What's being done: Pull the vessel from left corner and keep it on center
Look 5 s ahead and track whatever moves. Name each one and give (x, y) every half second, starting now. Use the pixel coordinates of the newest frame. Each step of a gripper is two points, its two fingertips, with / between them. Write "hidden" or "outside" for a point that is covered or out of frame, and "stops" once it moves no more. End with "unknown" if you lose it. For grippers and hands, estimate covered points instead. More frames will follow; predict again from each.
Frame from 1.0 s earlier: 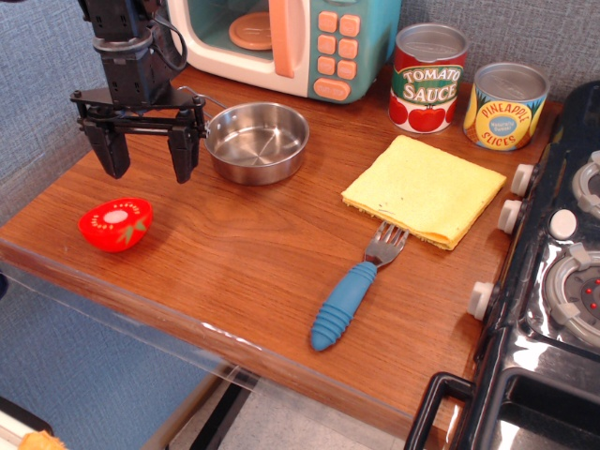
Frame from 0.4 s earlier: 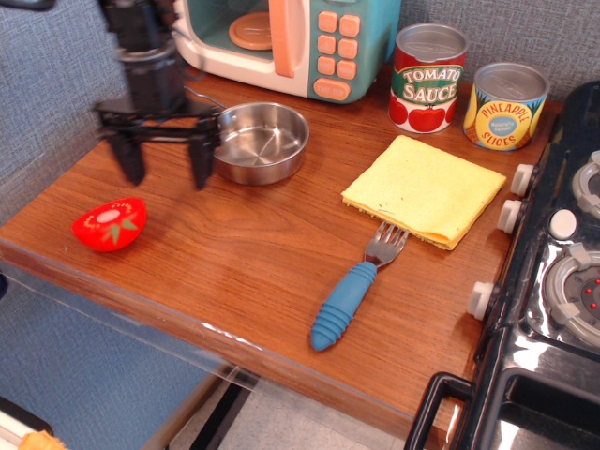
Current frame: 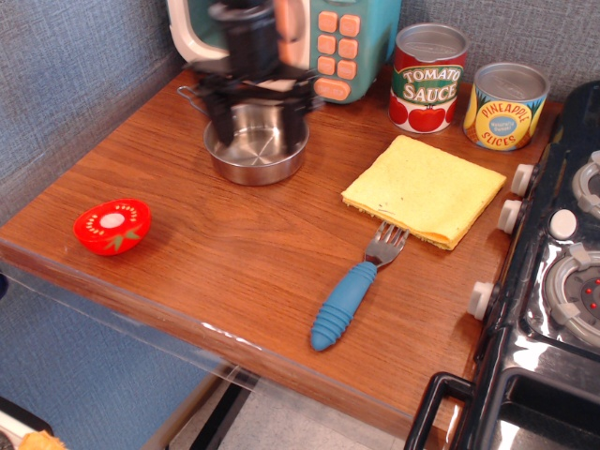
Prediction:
small steel pan: (255, 143) (255, 143) (254, 141) (250, 138) (243, 138) (237, 158) (257, 241) (223, 246) (215, 232) (215, 245) (215, 259)
black robot gripper: (226, 144)/(291, 153) (256, 154)/(314, 169) (276, 160)/(320, 176) (283, 162)/(300, 172) (278, 162)/(291, 171) (276, 181)/(290, 189) (290, 279)/(306, 292) (258, 285)/(270, 297) (248, 272)/(262, 284) (243, 284)/(262, 300) (238, 297)/(262, 315)

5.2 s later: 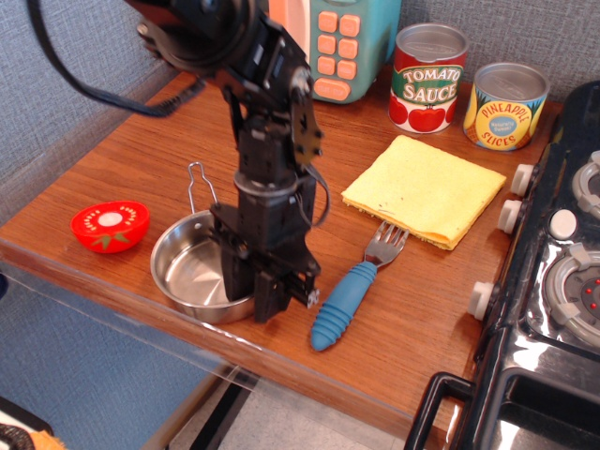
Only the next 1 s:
black robot gripper: (235, 302)/(262, 322) (201, 262)/(251, 289) (170, 237)/(229, 263)

